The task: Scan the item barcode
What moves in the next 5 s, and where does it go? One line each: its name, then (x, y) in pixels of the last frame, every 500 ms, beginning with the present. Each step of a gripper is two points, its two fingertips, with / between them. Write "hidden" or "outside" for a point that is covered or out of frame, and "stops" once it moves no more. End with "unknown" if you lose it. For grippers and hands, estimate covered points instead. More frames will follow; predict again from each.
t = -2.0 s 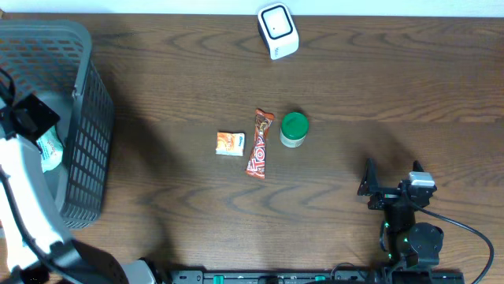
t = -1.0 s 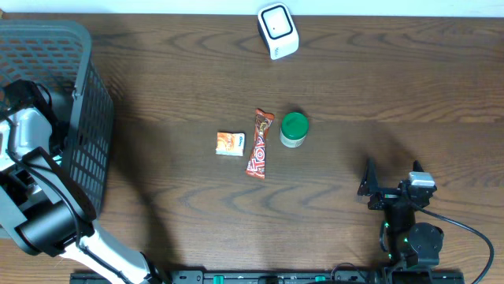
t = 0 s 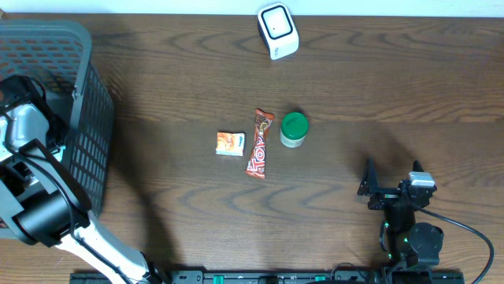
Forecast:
teal wipes packet: (49, 147) (46, 149) hidden hidden hidden (235, 131) (262, 131) (273, 127) (298, 127) (299, 132) (301, 136)
white jar with green lid: (294, 129) (294, 129) (294, 129) (294, 129) (294, 129) (294, 129) (294, 129) (296, 129) (319, 135) (321, 136) (323, 137)
robot's left gripper: (45, 153)/(57, 147) (50, 163)/(53, 162) (5, 97)/(9, 94) (191, 92)/(194, 92) (246, 124)/(249, 124) (234, 133)/(237, 133) (265, 141)/(268, 141) (273, 128)/(277, 128) (298, 131)/(301, 131) (276, 127)/(305, 125) (241, 96)/(274, 93)

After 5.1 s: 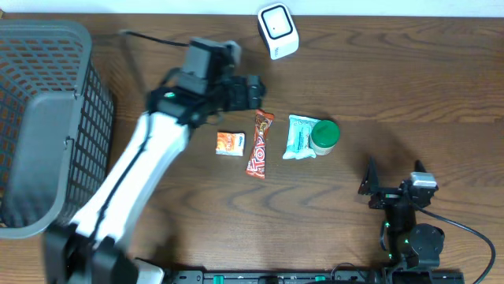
white jar with green lid: (324, 137) (324, 137) (324, 137) (324, 137) (324, 137) (324, 133) (332, 129) (341, 126) (347, 125) (351, 125) (351, 125)
robot's left gripper: (224, 90)/(260, 88) (154, 86)/(198, 79) (149, 95)/(194, 88) (149, 96)/(194, 88) (149, 96)/(194, 88) (149, 96)/(193, 89) (149, 97)/(193, 90) (148, 100)/(193, 93) (148, 104)/(193, 97) stops
robot's right gripper: (369, 158)/(412, 160) (368, 167)/(411, 168) (343, 151)/(378, 137) (337, 145)/(359, 118) (323, 148)/(339, 119) (324, 147)/(336, 126) (327, 138)/(339, 125) (329, 126)/(349, 127) (334, 127)/(370, 139) (336, 122)/(374, 120) (333, 120)/(368, 116)

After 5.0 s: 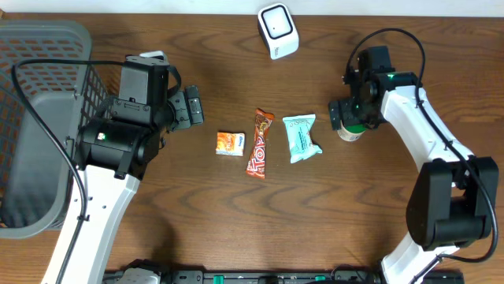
white jar with green lid: (351, 125) (351, 125) (351, 125) (350, 126) (343, 133) (335, 140) (335, 146) (330, 139) (319, 108) (315, 48) (297, 28)
robot's right gripper: (333, 120)/(368, 116) (329, 132)/(362, 129) (338, 132)/(364, 133) (339, 131)/(361, 133) (335, 128)/(357, 133) (319, 140)/(339, 150) (319, 147)/(339, 158) (316, 143)/(336, 152) (305, 109)/(323, 115) (302, 54)/(321, 52) (284, 35)/(303, 26)

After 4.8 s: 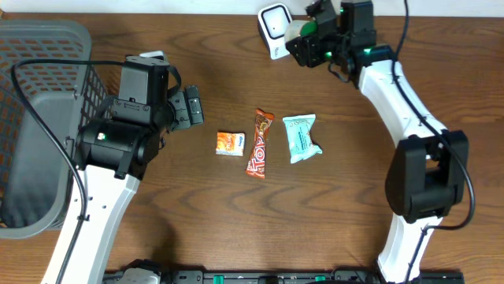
white jar with green lid: (300, 33) (291, 21) (276, 22) (281, 27) (299, 38) (366, 75) (434, 111) (488, 152) (502, 165) stops
robot's right gripper: (288, 43)/(307, 35) (279, 29)/(297, 19) (266, 30)/(283, 18) (267, 29)/(285, 18) (286, 36)/(306, 27) (358, 78)/(381, 78) (425, 104)/(447, 114) (482, 147)/(500, 165) outside (478, 78)/(500, 106) (328, 105)/(334, 107)

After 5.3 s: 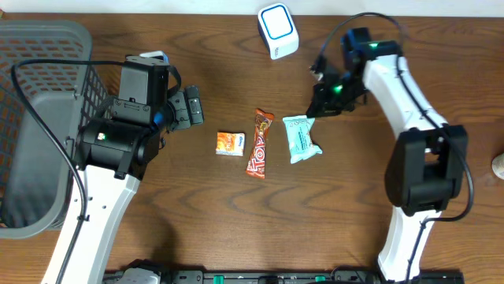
teal wipes packet: (301, 138) (304, 140) (304, 143) (305, 146) (305, 148) (305, 148) (304, 148) (304, 147) (307, 143) (309, 146) (306, 163)
robot's left gripper: (148, 105)/(193, 98) (148, 105)/(193, 98) (148, 105)/(193, 98) (148, 105)/(193, 98) (148, 105)/(193, 98) (148, 101)/(193, 94) (107, 99)/(157, 85) (76, 113)/(129, 94) (75, 119)/(129, 99) (77, 127)/(130, 108) (77, 127)/(130, 109)
robot's right gripper: (308, 115)/(308, 115) (305, 136)/(305, 136) (303, 142)/(303, 142) (292, 124)/(309, 121) (297, 130)/(318, 121) (297, 136)/(326, 120) (296, 161)/(322, 140) (292, 184)/(311, 161) (297, 165)/(303, 157) (304, 168)/(304, 168) (287, 163)/(290, 162)

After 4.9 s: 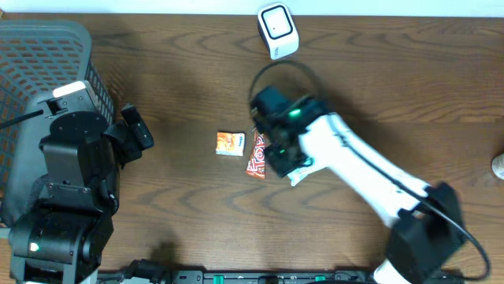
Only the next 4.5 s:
teal wipes packet: (306, 163) (306, 163) (306, 163) (306, 163) (306, 163) (306, 163) (304, 163) (306, 168) (352, 140) (379, 132)
robot's right gripper: (284, 165)/(284, 165) (288, 149)/(320, 142) (316, 137)/(339, 137) (312, 148)/(332, 148) (308, 145)/(325, 146) (304, 148)/(319, 150) (312, 155)/(317, 155) (316, 162)/(316, 162) (363, 129)/(363, 129) (382, 118)/(382, 118)

